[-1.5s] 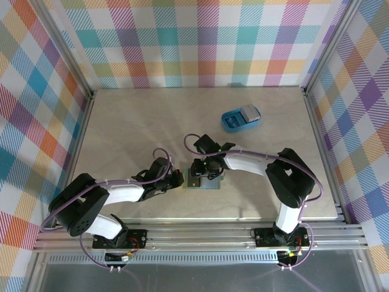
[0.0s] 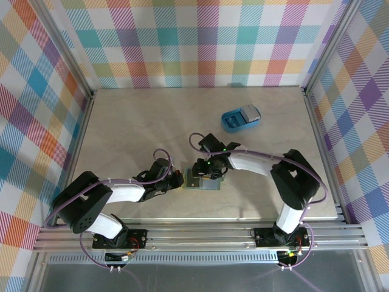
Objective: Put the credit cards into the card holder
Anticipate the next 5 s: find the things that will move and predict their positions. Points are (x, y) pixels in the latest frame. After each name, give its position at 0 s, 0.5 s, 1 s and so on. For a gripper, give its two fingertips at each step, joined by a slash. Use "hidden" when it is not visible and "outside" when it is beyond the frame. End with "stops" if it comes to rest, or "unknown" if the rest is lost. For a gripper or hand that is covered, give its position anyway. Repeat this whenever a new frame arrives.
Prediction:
robot's left gripper: (183, 178)/(183, 178) (183, 171)/(185, 171) (185, 176)/(188, 175) stops
robot's right gripper: (196, 175)/(204, 176) (208, 172)/(216, 172) (208, 174)/(217, 174) (208, 174)/(217, 174) (206, 173)/(216, 174) (201, 172)/(209, 173) (206, 171)/(215, 172) (208, 174)/(217, 174) (201, 173)/(209, 174) stops

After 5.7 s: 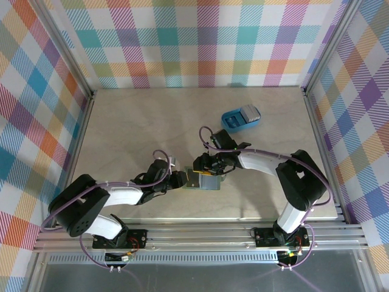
robot's left gripper: (183, 177)/(187, 177) (180, 173)/(184, 172) (180, 173)/(185, 172) (182, 165)/(189, 165) (184, 163)/(195, 164) (185, 155)/(197, 156) (189, 149)/(201, 152) stops
robot's right gripper: (194, 171)/(201, 172) (192, 172)/(199, 174) (205, 153)/(213, 153) (241, 146)/(260, 146) (243, 145)/(263, 145) (244, 124)/(263, 119) (243, 112)/(261, 103) (244, 112)/(259, 101) (246, 115)/(260, 102) (248, 112)/(259, 103) (248, 111)/(256, 104)

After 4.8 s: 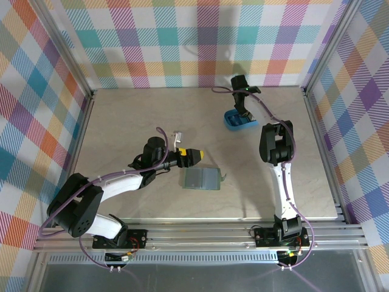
white credit card: (247, 114) (248, 114) (248, 113) (247, 112) (243, 112) (236, 122) (224, 149) (217, 159) (212, 160) (205, 160) (202, 157)
robot's left gripper: (191, 151)/(202, 153) (191, 151)/(202, 153) (191, 152)/(202, 154) (191, 153)/(202, 154) (191, 152)/(201, 153) (181, 148)/(191, 147) (177, 151)/(187, 147) (173, 147)/(180, 142) (180, 148)/(186, 143) (191, 155)/(195, 152) (193, 156)/(193, 156)
robot's right gripper: (248, 111)/(257, 104) (249, 110)/(255, 105) (249, 109)/(253, 105) (250, 107)/(251, 106) (248, 102)/(249, 102) (243, 125)/(243, 124) (228, 155)/(228, 155) (217, 165)/(217, 165) (214, 161)/(214, 161) (205, 163)/(205, 163) (201, 159)/(201, 157)

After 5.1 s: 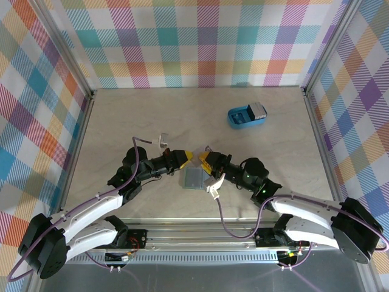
white credit card: (201, 156) (198, 147) (193, 144) (189, 144) (190, 142) (193, 144) (195, 146) (198, 148) (197, 149) stops
robot's left gripper: (192, 155)/(192, 155) (188, 149)/(188, 148) (184, 147)/(184, 147) (180, 148)/(180, 148) (182, 146)/(182, 146) (184, 149)/(184, 149) (187, 149)/(187, 149) (177, 151)/(181, 147) (188, 150)/(192, 148) (196, 148)/(196, 148) (191, 145)/(191, 145)
robot's right gripper: (201, 159)/(201, 156) (217, 161)/(228, 148) (217, 157)/(224, 158) (212, 151)/(215, 156) (209, 147)/(210, 153) (203, 146)/(204, 150) (200, 147)/(200, 150) (204, 148)/(204, 148) (204, 153)/(204, 153) (203, 153)/(205, 155) (209, 158)/(210, 161)

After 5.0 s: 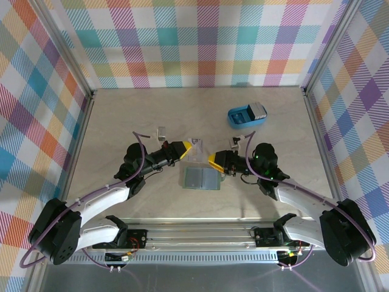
white credit card: (195, 150) (197, 151) (198, 152) (206, 165) (211, 178) (210, 177) (208, 175) stops
robot's left gripper: (191, 145)/(191, 145) (193, 146)/(193, 146) (193, 146)/(193, 146) (180, 160)/(186, 157) (177, 180)/(184, 176) (182, 180)/(189, 177) (185, 181)/(191, 178) (185, 181)/(191, 179) (185, 181)/(191, 179) (185, 182)/(192, 180) (184, 179)/(191, 177)
robot's right gripper: (208, 158)/(210, 161) (204, 157)/(204, 159) (203, 155)/(203, 155) (213, 165)/(213, 165) (215, 183)/(215, 183) (212, 179)/(212, 179) stops

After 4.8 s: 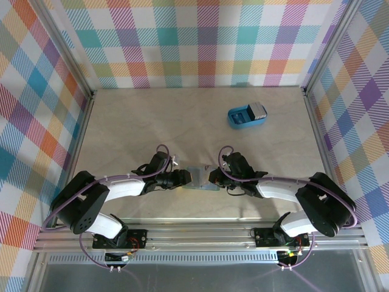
white credit card: (207, 175) (206, 176) (206, 178) (206, 179) (204, 178) (202, 176) (201, 177) (201, 177) stops
robot's right gripper: (209, 178)/(210, 178) (208, 179)/(209, 179) (208, 181)/(209, 181) (209, 182)/(210, 182) (208, 181)/(208, 181) (207, 180)/(208, 180) (204, 181)/(205, 181) (204, 176)/(210, 179) (203, 172)/(210, 173) (201, 176)/(207, 176) (200, 177)/(207, 178)

